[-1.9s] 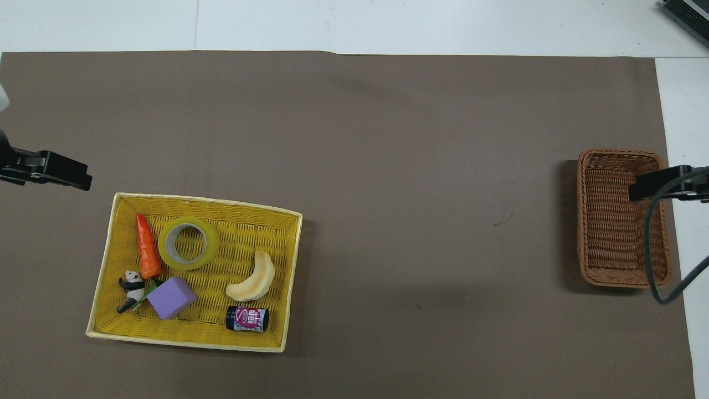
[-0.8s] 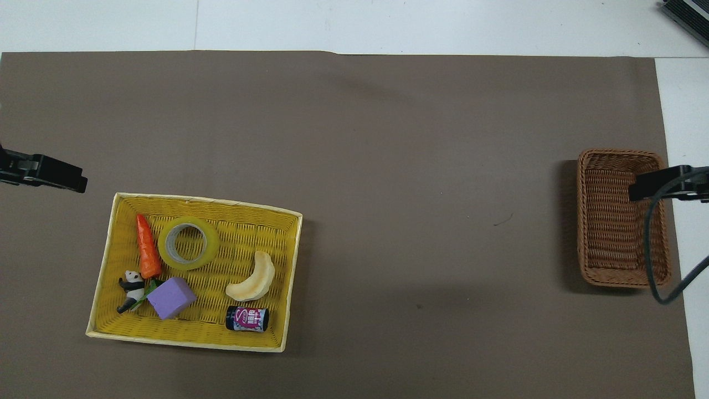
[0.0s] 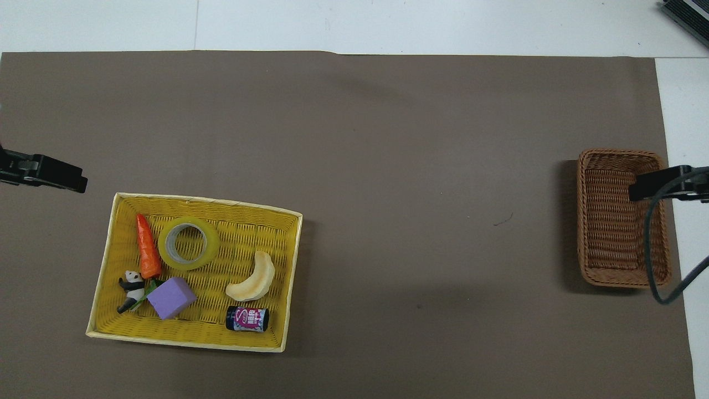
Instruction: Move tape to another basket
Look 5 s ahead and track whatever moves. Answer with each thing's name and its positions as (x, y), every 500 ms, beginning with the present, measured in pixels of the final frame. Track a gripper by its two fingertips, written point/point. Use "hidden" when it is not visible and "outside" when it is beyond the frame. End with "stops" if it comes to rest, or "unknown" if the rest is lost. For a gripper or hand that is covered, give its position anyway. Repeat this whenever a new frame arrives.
yellow tape roll: (188, 243) (188, 243) (188, 243) (188, 243) (188, 243) (188, 243) (188, 243) (188, 243) (188, 243) (188, 243) (179, 231)
robot's left gripper: (77, 183)/(14, 176) (77, 183)/(14, 176) (77, 183)/(14, 176) (77, 183)/(14, 176) (79, 183)/(16, 176) (57, 182)/outside (68, 201)/(7, 197) (123, 229)/(72, 225) (160, 241)/(117, 237) (177, 245)/(151, 243) (168, 237)/(159, 237)

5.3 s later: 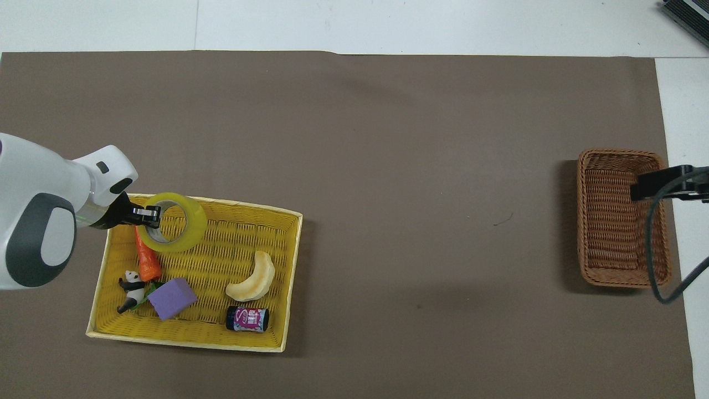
yellow tape roll: (173, 223) (181, 216) (232, 216) (315, 223) (413, 236) (451, 244) (453, 241) (453, 241) (453, 241) (458, 238) (467, 234)
robot's left gripper: (154, 221)/(144, 221) (149, 215)/(138, 214) (213, 213)/(203, 214) (305, 233)/(294, 233) (393, 239)/(383, 241) (431, 251)/(420, 256) (432, 248)/(422, 254) (432, 248)/(422, 254) (432, 248)/(422, 254) (435, 250)/(424, 256) (413, 208)/(374, 234)
robot's right gripper: (703, 194)/(636, 192) (703, 194)/(637, 192) (703, 194)/(636, 192) (681, 198)/(618, 197) (560, 190)/(511, 180) (527, 184)/(492, 162) (508, 215)/(473, 196) (496, 226)/(464, 207) (485, 235)/(450, 223) (474, 235)/(453, 228) (486, 231)/(464, 224)

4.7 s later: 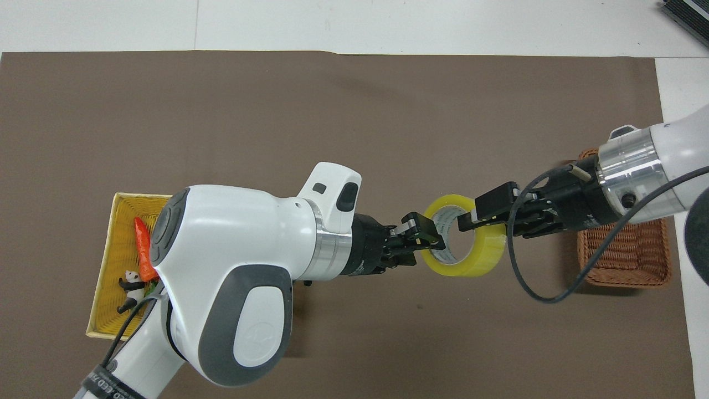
yellow tape roll: (463, 235) (470, 233) (512, 224) (578, 204) (592, 192) (616, 189) (626, 188) (625, 191) (613, 197) (609, 202) (609, 207)
robot's left gripper: (439, 240)/(414, 255) (357, 183)/(314, 204) (234, 155)/(188, 164) (150, 167)/(97, 163) (109, 170)/(52, 167) (108, 170)/(51, 168) (110, 177)/(53, 175) (81, 187)/(19, 184) (74, 187)/(11, 184) (59, 186)/outside (59, 186)/outside
robot's right gripper: (481, 232)/(460, 225) (491, 232)/(468, 225) (528, 225)/(505, 219) (596, 207)/(575, 200) (610, 192)/(590, 189) (653, 189)/(629, 194) (650, 183)/(629, 200) (648, 177)/(627, 195) (633, 186)/(614, 202) (638, 182)/(603, 212) (627, 190)/(587, 216)

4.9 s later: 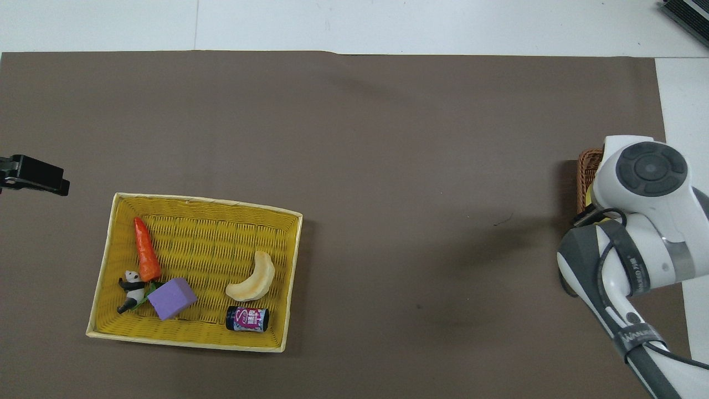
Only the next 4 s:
robot's right gripper: (626, 191)/(586, 217) (638, 168)/(590, 192) (633, 168)/(577, 179) (568, 189)/(516, 182) (622, 190)/(562, 179) (675, 201)/(609, 187) (673, 193)/(608, 181) (692, 215)/(623, 213) (692, 211)/(623, 208)

